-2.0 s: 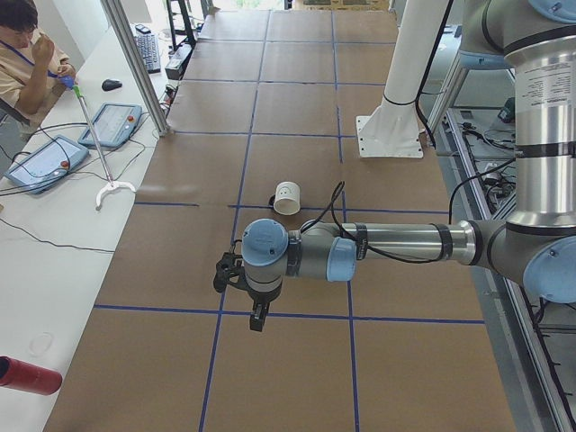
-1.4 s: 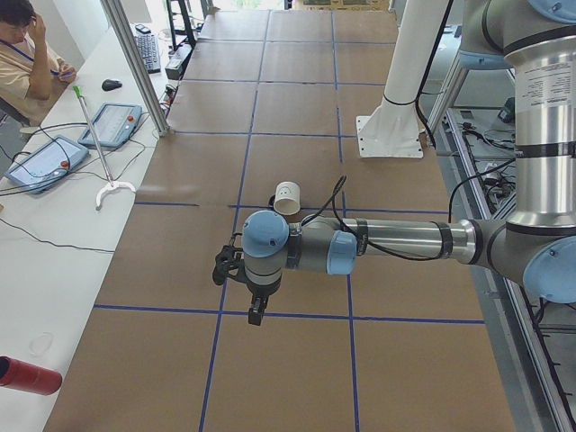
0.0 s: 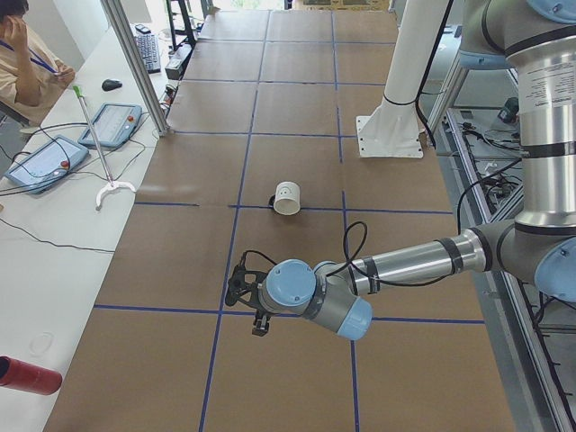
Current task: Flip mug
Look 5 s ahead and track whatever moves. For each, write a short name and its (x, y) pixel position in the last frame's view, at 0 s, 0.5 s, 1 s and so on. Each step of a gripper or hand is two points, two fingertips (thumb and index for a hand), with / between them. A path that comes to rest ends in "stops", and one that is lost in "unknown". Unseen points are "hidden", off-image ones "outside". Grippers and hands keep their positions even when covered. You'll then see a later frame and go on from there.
human hand on the left: (6, 24)/(7, 15) (12, 24)/(13, 15) (22, 38)/(24, 30) (34, 61)/(37, 57) (37, 69)/(41, 66) stops
human hand on the right: (59, 72)/(56, 76) (59, 72)/(55, 76) (56, 72)/(52, 76) (51, 71)/(47, 76) (46, 69)/(42, 74) (41, 66)/(38, 70) stops
robot's left gripper: (257, 323)/(266, 289) (258, 320)/(265, 286) (258, 305)/(262, 272) (262, 282)/(264, 251) (270, 260)/(271, 231) (266, 237)/(266, 210) (266, 222)/(266, 197) (277, 218)/(274, 196) (282, 211)/(278, 191) (284, 206)/(280, 186) (284, 202)/(280, 183)

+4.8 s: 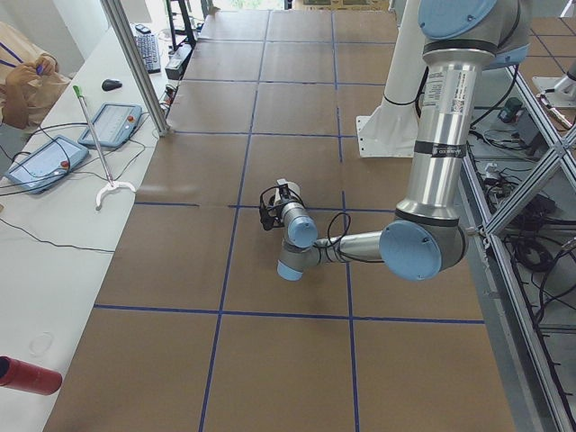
white mug with black handle: (286, 198) (286, 197) (286, 196) (286, 195) (279, 180) (271, 162) (264, 146) (270, 137) (276, 129) (280, 124) (281, 125)
human hand on the left: (35, 69)/(40, 67) (35, 69)/(40, 67) (35, 69)/(40, 67) (35, 69)/(40, 67) (34, 70)/(39, 67) (34, 70)/(38, 66) (33, 70)/(37, 65) (31, 66)/(36, 63) (29, 63)/(36, 62) stops
robot's left gripper: (285, 204)/(280, 185) (283, 200)/(279, 182) (281, 198)/(278, 181) (280, 189)/(280, 186) (281, 178)/(281, 176) (268, 159)/(267, 158) (260, 139)/(259, 137) (268, 120)/(267, 119) (271, 117)/(271, 116) (276, 123)/(275, 122) (277, 124)/(277, 123)

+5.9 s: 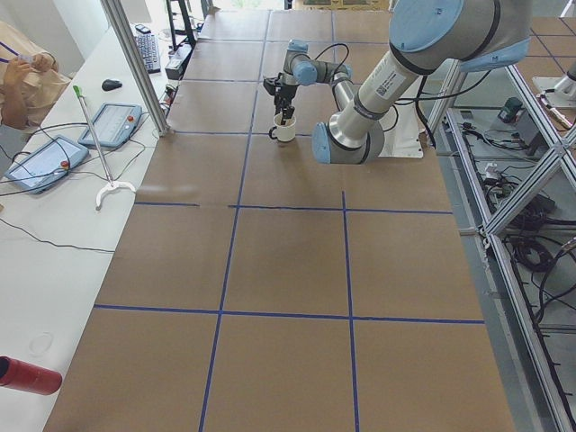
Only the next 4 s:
robot's left gripper: (282, 126)/(277, 119) (284, 115)/(277, 103) (272, 116)/(267, 103) (244, 134)/(244, 119) (212, 188)/(220, 171) (195, 270)/(212, 246) (243, 339)/(257, 306) (245, 336)/(259, 303) (244, 321)/(254, 287)

